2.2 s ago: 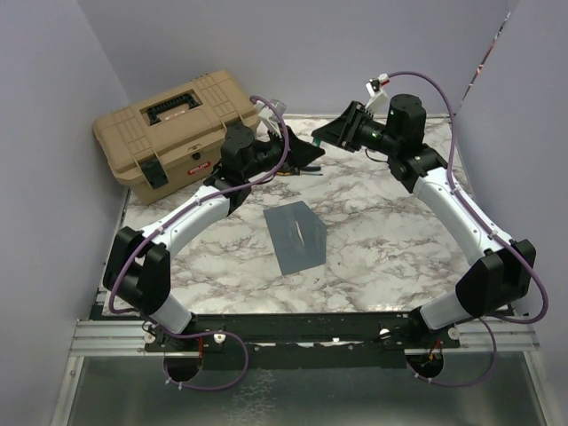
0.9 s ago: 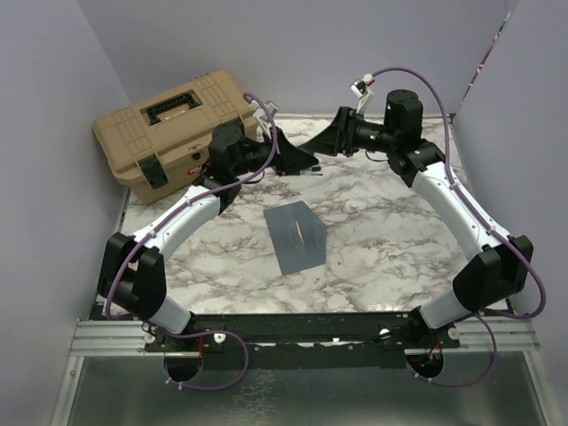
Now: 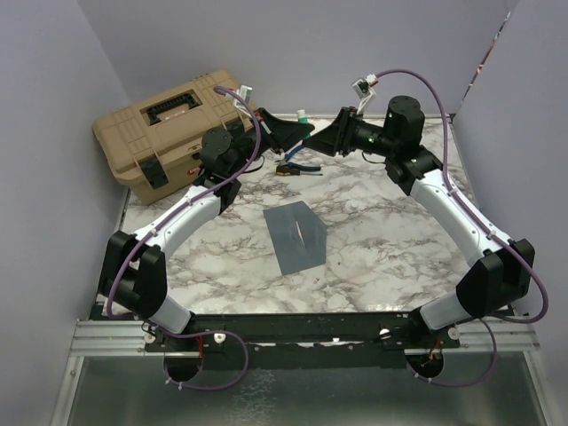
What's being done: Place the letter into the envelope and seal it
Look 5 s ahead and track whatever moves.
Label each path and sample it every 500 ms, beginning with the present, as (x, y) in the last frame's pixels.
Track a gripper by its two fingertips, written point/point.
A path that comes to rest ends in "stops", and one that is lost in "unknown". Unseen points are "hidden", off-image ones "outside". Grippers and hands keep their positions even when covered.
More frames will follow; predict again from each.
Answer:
green and white glue stick: (304, 123) (307, 120) (315, 131) (296, 117) (288, 114) (286, 114) (287, 114) (287, 117) (295, 121) (282, 111) (281, 110)
robot's left gripper: (312, 125)/(312, 125) (315, 121)/(315, 121) (322, 131)/(322, 132) (301, 110)/(301, 110) (294, 110)/(295, 110) (293, 109)/(293, 109) (287, 112)/(293, 111) (293, 115)/(293, 115) (301, 120)/(301, 120) (289, 108)/(290, 108) (288, 108)/(289, 108)
robot's right gripper: (303, 142)/(309, 140) (304, 141)/(304, 140) (311, 152)/(310, 152) (306, 138)/(318, 123) (292, 128)/(303, 119) (290, 123)/(293, 121) (292, 125)/(293, 124) (290, 128)/(290, 128) (299, 135)/(299, 135) (314, 126)/(322, 113) (287, 125)/(301, 113)

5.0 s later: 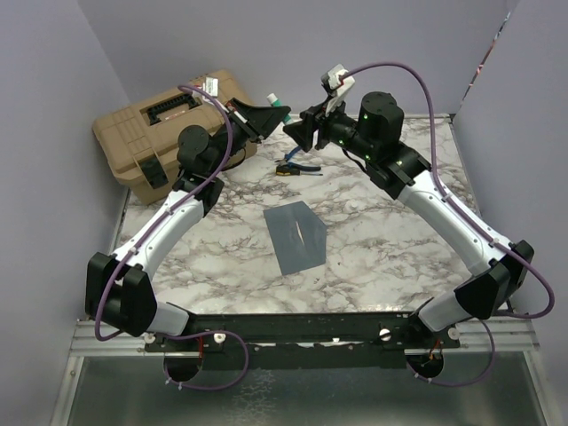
green and white glue stick: (281, 110) (282, 110) (289, 121) (280, 121) (281, 121) (280, 120) (280, 119) (280, 118) (286, 128) (287, 129) (282, 119)
robot's left gripper: (288, 108)/(289, 108) (289, 108)/(289, 108) (296, 119)/(297, 119) (288, 118)/(289, 119) (288, 118)/(289, 119) (286, 116)/(286, 116) (288, 117)/(288, 117) (288, 117)/(288, 117) (294, 126)/(294, 126) (295, 130)/(296, 131) (290, 116)/(290, 116)
robot's right gripper: (287, 125)/(301, 113) (290, 124)/(291, 123) (298, 136)/(298, 136) (318, 124)/(310, 128) (293, 132)/(313, 112) (284, 135)/(299, 119) (280, 139)/(297, 120) (284, 131)/(285, 130) (287, 147)/(287, 145) (288, 153)/(286, 150) (291, 153)/(298, 135)

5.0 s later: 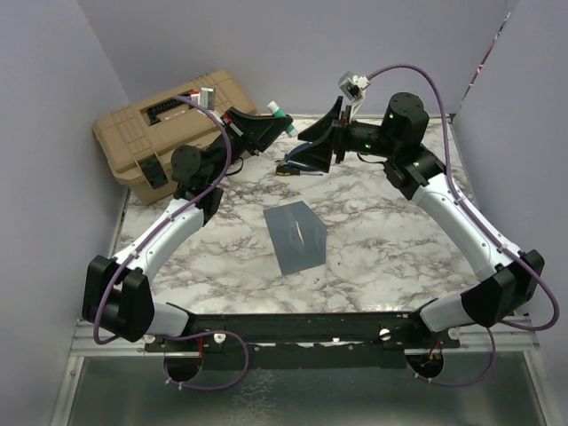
green and white glue stick: (282, 119) (281, 118) (280, 119) (282, 130) (276, 112) (279, 108) (280, 105) (277, 101) (279, 105) (281, 114) (279, 123)
robot's left gripper: (290, 116)/(290, 116) (289, 115)/(290, 115) (289, 117)/(289, 118) (289, 129)/(289, 130) (284, 108)/(284, 109) (288, 104)/(288, 104) (287, 101)/(286, 101) (284, 97)/(283, 97) (272, 102)/(264, 93) (263, 113)/(257, 101) (271, 120)/(267, 111)
robot's right gripper: (291, 154)/(298, 136) (290, 136)/(297, 121) (288, 132)/(288, 132) (289, 146)/(289, 146) (300, 136)/(310, 111) (288, 123)/(306, 94) (285, 119)/(297, 99) (282, 109)/(285, 104) (286, 107)/(288, 105) (300, 113)/(301, 110) (288, 128)/(288, 126)

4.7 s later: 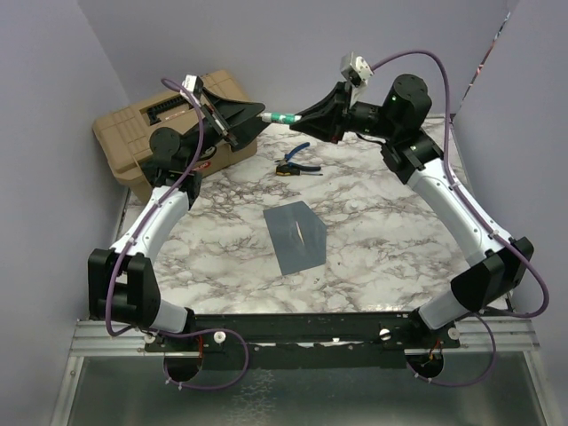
green and white glue stick: (281, 118) (278, 128) (280, 130) (280, 131) (284, 129) (288, 126) (288, 124) (286, 123) (285, 123) (285, 118) (286, 109)
robot's left gripper: (269, 117)/(262, 104) (272, 121)/(269, 115) (275, 126)/(273, 122) (275, 126)/(275, 124) (278, 124)/(277, 122) (280, 123)/(279, 121) (280, 120)/(279, 118) (279, 117)/(277, 116) (278, 117)/(277, 116) (278, 118)/(277, 116) (282, 127)/(272, 113)
robot's right gripper: (292, 121)/(293, 119) (287, 130)/(287, 128) (287, 132)/(287, 130) (287, 144)/(288, 127) (284, 137)/(286, 113) (277, 132)/(278, 112) (275, 134)/(276, 110) (275, 130)/(276, 113) (272, 133)/(273, 113) (271, 125)/(272, 118) (275, 113)/(276, 108)

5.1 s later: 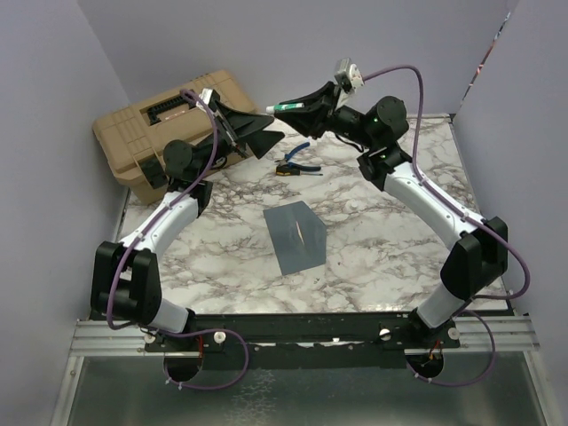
robot's left gripper: (282, 131)/(272, 117) (269, 173)/(277, 166) (281, 212)/(283, 211) (279, 220)/(280, 220) (279, 220)/(279, 220) (279, 220)/(279, 220) (280, 219)/(280, 219) stops
robot's right gripper: (276, 110)/(278, 105) (298, 157)/(303, 156) (294, 222)/(298, 220) (295, 228)/(299, 226) (298, 237)/(302, 235) (296, 230)/(300, 228) (293, 227)/(297, 225) (297, 240)/(301, 237) (294, 226)/(298, 224) (295, 232)/(299, 229) (293, 241)/(297, 238)

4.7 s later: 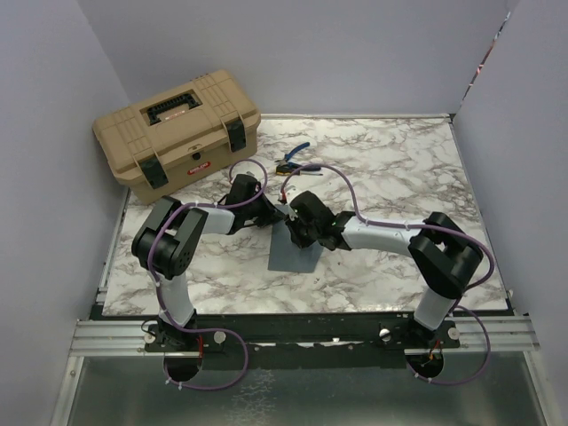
robot's left gripper: (283, 217)/(283, 217) (283, 217)/(283, 217) (284, 216)/(284, 216) (284, 216)/(284, 216) (284, 216)/(284, 216) (284, 216)/(284, 216) (284, 216)/(284, 216) (285, 216)/(285, 216) (285, 214)/(286, 213) (280, 204)/(292, 198) (269, 205)/(287, 199)
robot's right gripper: (294, 239)/(297, 236) (294, 234)/(297, 232) (294, 227)/(298, 224) (293, 241)/(296, 238) (294, 224)/(298, 222) (296, 238)/(300, 236) (298, 222)/(302, 220) (295, 233)/(299, 231) (308, 202)/(312, 201) (341, 199)/(344, 201) (341, 220)/(343, 224)

